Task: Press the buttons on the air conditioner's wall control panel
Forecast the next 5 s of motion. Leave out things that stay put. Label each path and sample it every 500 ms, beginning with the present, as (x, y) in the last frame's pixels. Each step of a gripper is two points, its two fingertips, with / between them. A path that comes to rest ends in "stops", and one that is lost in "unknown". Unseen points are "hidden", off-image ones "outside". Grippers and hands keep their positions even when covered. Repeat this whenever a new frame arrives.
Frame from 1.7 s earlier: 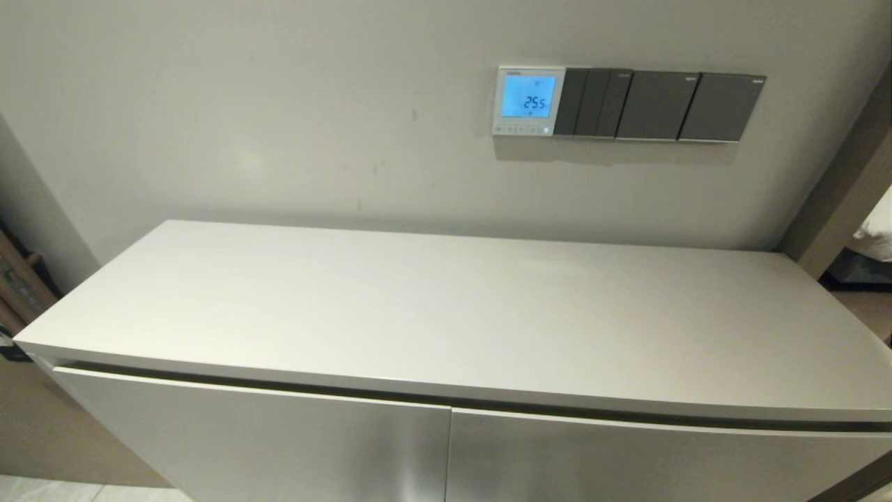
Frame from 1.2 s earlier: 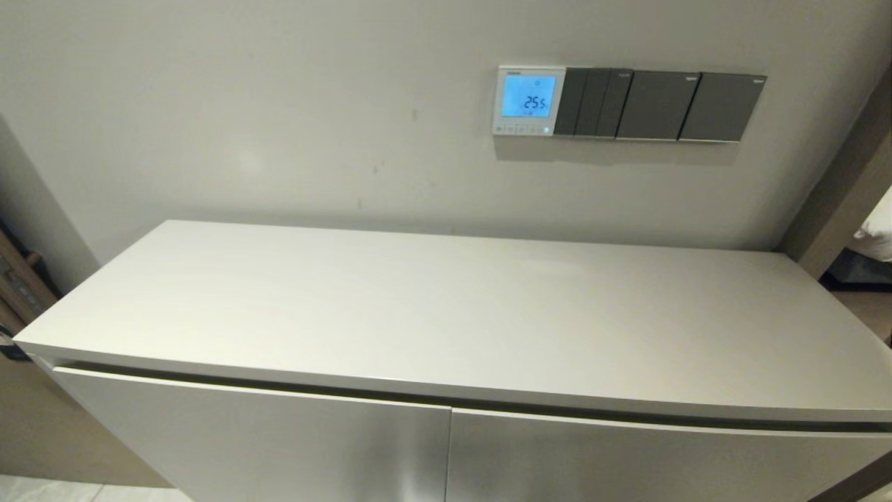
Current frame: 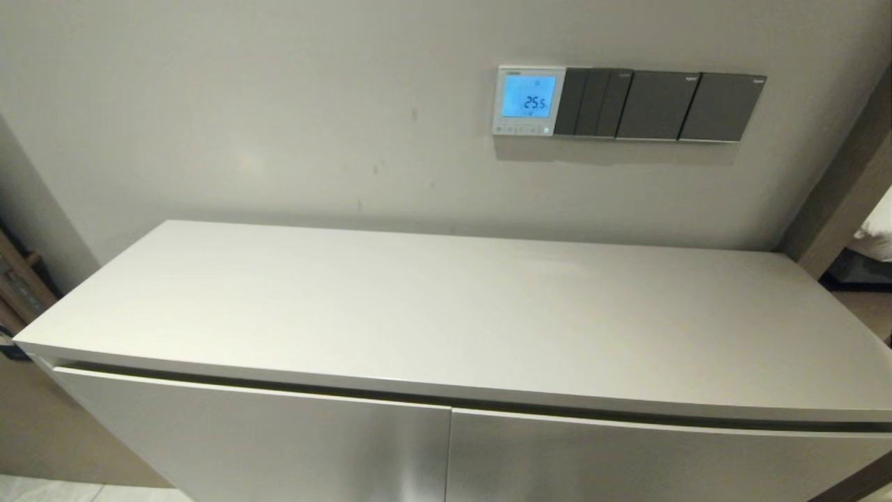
robot's right gripper: outside outside outside outside outside outside outside outside (812, 126)/(815, 127) (680, 140)/(683, 141) (612, 146)/(615, 147)

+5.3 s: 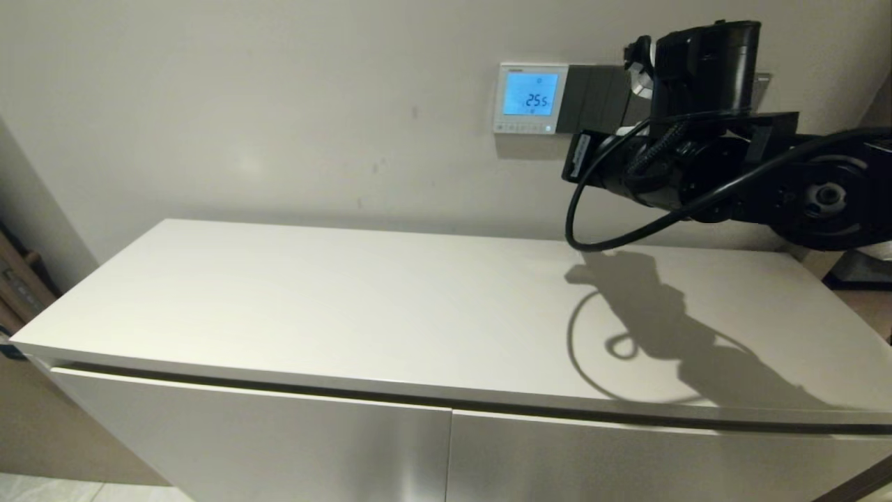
robot's right gripper: (582, 150)/(585, 151) (559, 130)/(561, 130) (550, 127)/(553, 128) (544, 124)/(547, 125) (543, 126)/(545, 127) (543, 125)/(545, 126) (547, 122)/(550, 122) (543, 118)/(546, 119) (668, 104)/(671, 104) (885, 179)/(889, 179) outside

